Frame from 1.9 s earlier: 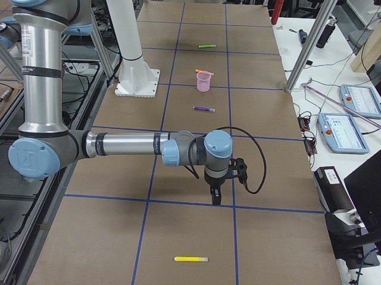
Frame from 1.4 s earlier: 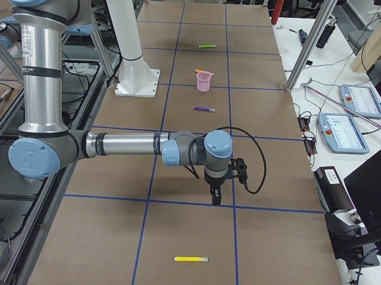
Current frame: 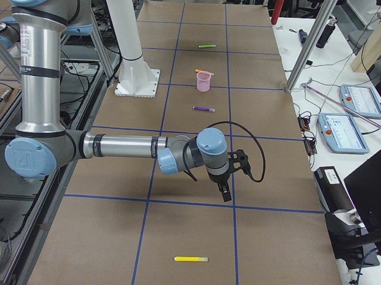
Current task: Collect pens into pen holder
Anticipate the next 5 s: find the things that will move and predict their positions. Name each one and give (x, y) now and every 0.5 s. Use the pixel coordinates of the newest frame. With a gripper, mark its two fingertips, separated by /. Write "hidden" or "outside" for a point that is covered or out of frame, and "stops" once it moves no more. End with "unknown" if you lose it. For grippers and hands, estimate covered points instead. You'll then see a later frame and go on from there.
robot's right gripper: (221, 178)/(227, 197) (208, 207)/(212, 228) (202, 224)/(203, 247) (200, 239)/(201, 262) (199, 249)/(199, 268) (201, 254)/(200, 270) (202, 257)/(202, 268) (203, 256)/(203, 268) (206, 254)/(206, 265) (205, 252)/(205, 263) (203, 254)/(203, 263)

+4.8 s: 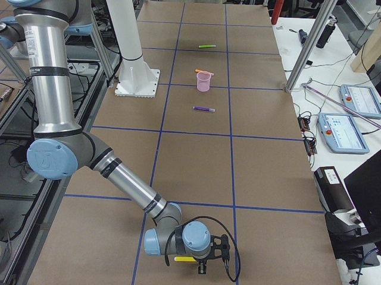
yellow pen: (191, 259) (191, 259) (191, 259) (201, 247) (219, 225) (237, 203) (238, 159) (235, 110) (230, 75) (220, 66) (213, 70)
robot's left gripper: outside outside outside outside outside outside outside outside/(226, 3) (232, 1)/(225, 6) stops
robot's right gripper: (204, 253)/(204, 263) (202, 254)/(202, 263) (200, 256)/(200, 264) (202, 256)/(202, 260) (224, 237)/(224, 241) (250, 189)/(251, 192) (255, 129)/(256, 132) (248, 88)/(249, 91) (233, 69)/(234, 71) (221, 60)/(222, 61) (213, 63)/(214, 65)

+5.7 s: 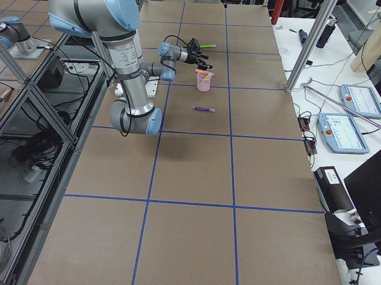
green pen: (207, 46) (207, 46) (207, 46) (207, 46) (207, 46) (207, 46) (208, 45) (208, 49) (208, 53) (208, 59) (209, 66)
robot's left gripper: (232, 3)/(225, 8) (226, 13)/(222, 17) (219, 28)/(218, 34) (212, 39)/(212, 45) (210, 44)/(210, 48) (210, 46)/(210, 47) (212, 44)/(211, 46) (221, 42)/(220, 43) (217, 49)/(216, 50) (211, 59)/(209, 60) (213, 63)/(211, 64)
robot's right gripper: (209, 58)/(213, 67) (222, 62)/(226, 73) (237, 74)/(239, 86) (248, 85)/(251, 98) (250, 89)/(254, 103) (250, 89)/(254, 103) (250, 90)/(254, 103) (248, 93)/(252, 107) stops

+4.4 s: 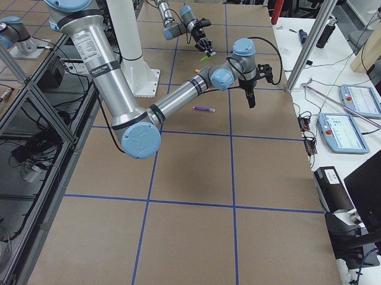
green pen: (208, 56) (209, 64) hidden hidden hidden hidden hidden hidden hidden (204, 81) (204, 81)
robot's left gripper: (211, 57)/(209, 57) (213, 63)/(211, 63) (213, 64)/(211, 65) (214, 63)/(207, 65) (216, 60)/(206, 64) (217, 49)/(208, 55) (222, 31)/(215, 36) (222, 20)/(216, 25) stops
robot's right gripper: (248, 93)/(252, 107) (248, 93)/(252, 107) (248, 93)/(252, 107) (248, 93)/(252, 106) (248, 92)/(251, 106) (243, 91)/(246, 105) (230, 89)/(230, 101) (216, 96)/(214, 106) (207, 104)/(206, 111) (206, 108)/(205, 114) (206, 108)/(205, 113)

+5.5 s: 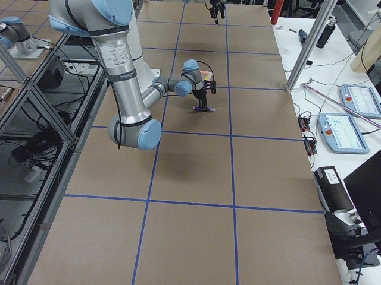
purple pen: (204, 109) (209, 106) (218, 90) (219, 82) (212, 81) (206, 79) (205, 80) (204, 80) (204, 81) hidden hidden
robot's left gripper: (223, 19)/(217, 24) (222, 19)/(217, 24) (223, 21)/(217, 26) (223, 22)/(217, 27) (223, 23)/(217, 28) (223, 23)/(217, 28) (222, 24)/(217, 29) (216, 37)/(212, 42) (215, 54)/(211, 60) (213, 65)/(209, 71) (210, 70)/(207, 74)
robot's right gripper: (206, 110)/(206, 111) (214, 104)/(214, 106) (224, 86)/(224, 88) (218, 69)/(218, 71) (212, 69)/(212, 71) (212, 68)/(212, 72) (212, 61)/(212, 71) (225, 70)/(224, 80) (236, 79)/(237, 91) (242, 88)/(244, 101) (242, 92)/(246, 105)

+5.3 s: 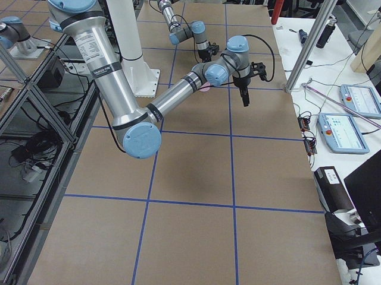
orange pen: hidden hidden (207, 64) hidden hidden hidden hidden hidden hidden hidden (204, 81)
robot's left gripper: (210, 71)/(207, 75) (209, 73)/(208, 74) (211, 70)/(210, 71) (213, 61)/(212, 61) (217, 61)/(216, 62) (216, 66)/(215, 66) (215, 67)/(213, 67) (217, 65)/(209, 66) (222, 63)/(214, 66) (230, 46)/(224, 50) (233, 20)/(226, 25)
robot's right gripper: (243, 93)/(246, 106) (243, 93)/(246, 106) (243, 94)/(246, 107) (243, 94)/(247, 107) (244, 94)/(247, 107) (244, 94)/(247, 107) (244, 94)/(247, 107) (245, 94)/(249, 107) (249, 101)/(254, 115) (250, 128)/(257, 144) (237, 165)/(244, 183)

